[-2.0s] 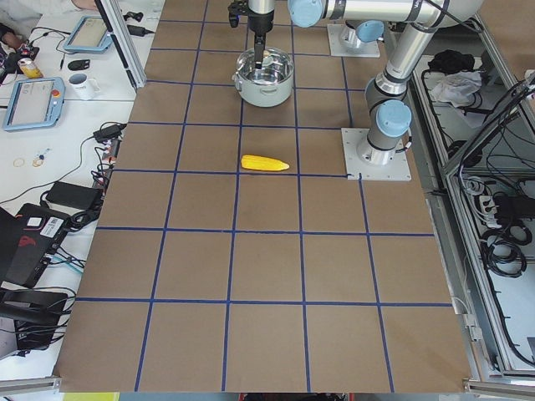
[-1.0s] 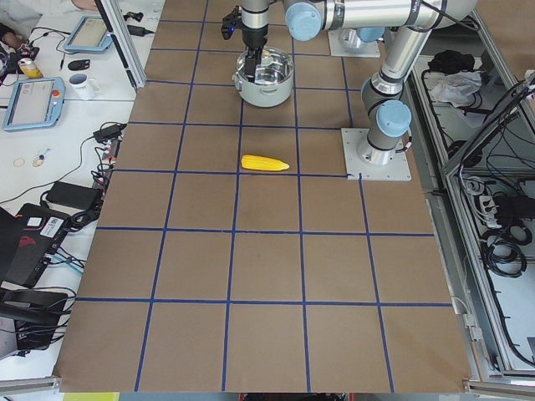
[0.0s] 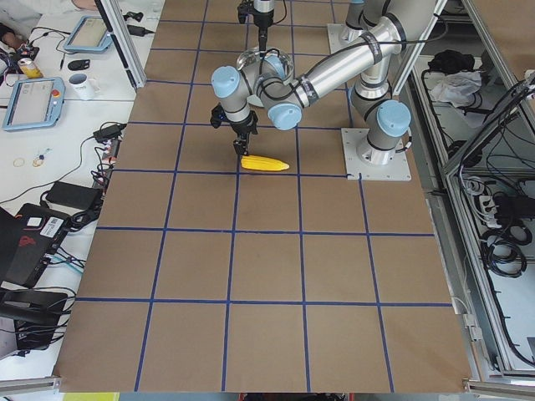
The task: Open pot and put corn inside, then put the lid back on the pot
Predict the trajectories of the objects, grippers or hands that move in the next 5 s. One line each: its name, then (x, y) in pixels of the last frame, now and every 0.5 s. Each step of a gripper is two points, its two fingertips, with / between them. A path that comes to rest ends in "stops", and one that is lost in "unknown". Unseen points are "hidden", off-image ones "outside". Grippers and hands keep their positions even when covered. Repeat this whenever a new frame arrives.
yellow corn cob: (264, 164) (264, 164) (266, 163) (267, 163) (269, 157) (269, 136) (256, 85) (257, 72) (260, 66) (263, 67) (264, 74)
glass pot lid: (265, 65) (265, 65) (263, 61) (261, 57) (257, 44) (247, 15) hidden hidden hidden hidden hidden
robot's left gripper: (248, 154)/(255, 134) (249, 167)/(256, 147) (250, 170)/(256, 152) (252, 169)/(256, 157) (260, 162)/(261, 153) (255, 137)/(256, 129) (243, 86)/(244, 80) (247, 59)/(249, 54) (250, 60)/(252, 54) (254, 71)/(256, 65) (254, 75)/(256, 69)
robot's right gripper: (261, 55)/(262, 41) (261, 62)/(263, 48) (262, 62)/(263, 52) (261, 61)/(261, 53) (254, 42)/(254, 35) (243, 3)/outside outside outside outside outside outside

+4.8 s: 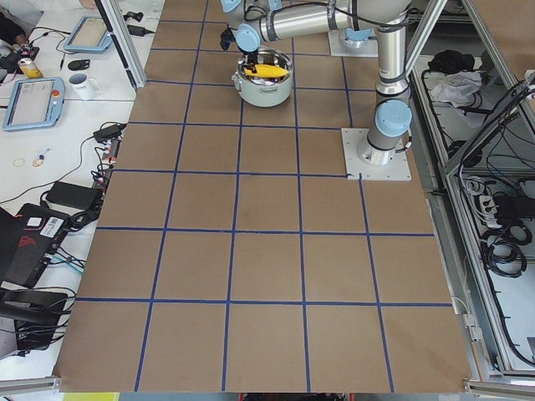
glass pot lid: hidden hidden hidden hidden hidden (264, 46) (263, 51) (262, 60) stops
robot's left gripper: (256, 73)/(257, 68) (250, 78)/(253, 67) (251, 75)/(255, 59) (248, 61)/(253, 47) (236, 67)/(241, 53) (236, 73)/(238, 58) (248, 74)/(248, 59) stops
robot's right gripper: outside outside outside outside outside (260, 27)/(260, 21) (260, 51)/(261, 44) (258, 56)/(259, 49) (258, 58)/(259, 51) stops

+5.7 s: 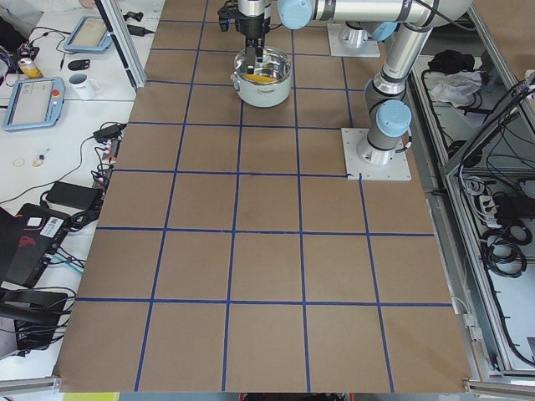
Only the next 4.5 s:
robot's right gripper: (259, 61)/(260, 54) (260, 61)/(261, 54) (260, 62)/(261, 54) (259, 61)/(260, 50) (243, 20)/(244, 7) outside outside stops

